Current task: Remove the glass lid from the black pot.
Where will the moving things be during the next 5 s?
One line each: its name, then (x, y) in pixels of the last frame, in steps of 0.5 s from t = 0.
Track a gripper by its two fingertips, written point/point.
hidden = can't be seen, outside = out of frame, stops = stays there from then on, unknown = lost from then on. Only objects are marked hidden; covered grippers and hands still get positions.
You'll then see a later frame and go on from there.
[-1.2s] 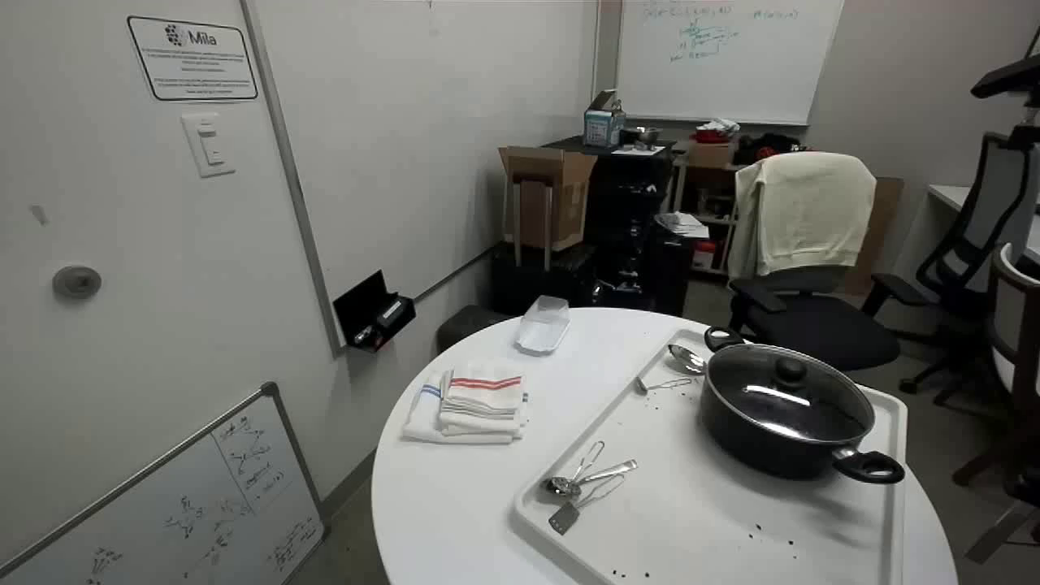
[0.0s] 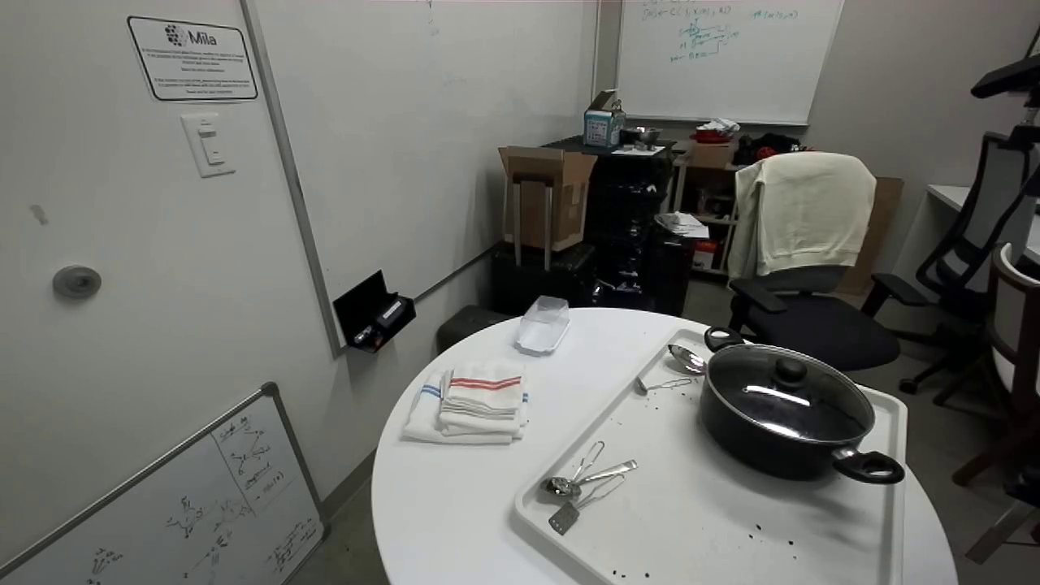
gripper: (1033, 194)/outside (950, 251)/(945, 266) (886, 284)/(863, 302) (846, 313)/(816, 332) (823, 335)/(793, 355) (809, 348)/(778, 368) (803, 357)/(773, 377) (792, 365)/(774, 376) (791, 364)/(775, 375) (796, 358)/(779, 368) (800, 355)/(785, 366)

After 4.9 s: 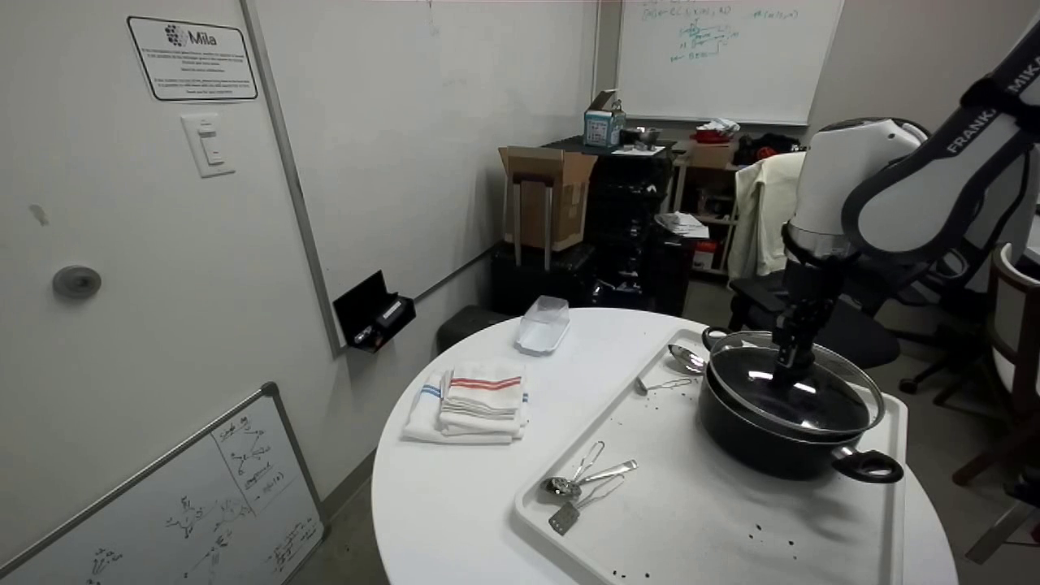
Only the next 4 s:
glass lid with black knob: (796, 380) (796, 408) (792, 461) (785, 507) (763, 527) (745, 538) (742, 541) stops
gripper: (800, 352)/(784, 363) (795, 374)/(783, 390) (783, 420)/(777, 445) (777, 462)/(775, 496) (754, 486)/(752, 519) (741, 506)/(737, 538) (735, 510)/(729, 540) (736, 490)/(725, 542) (749, 479)/(741, 535)

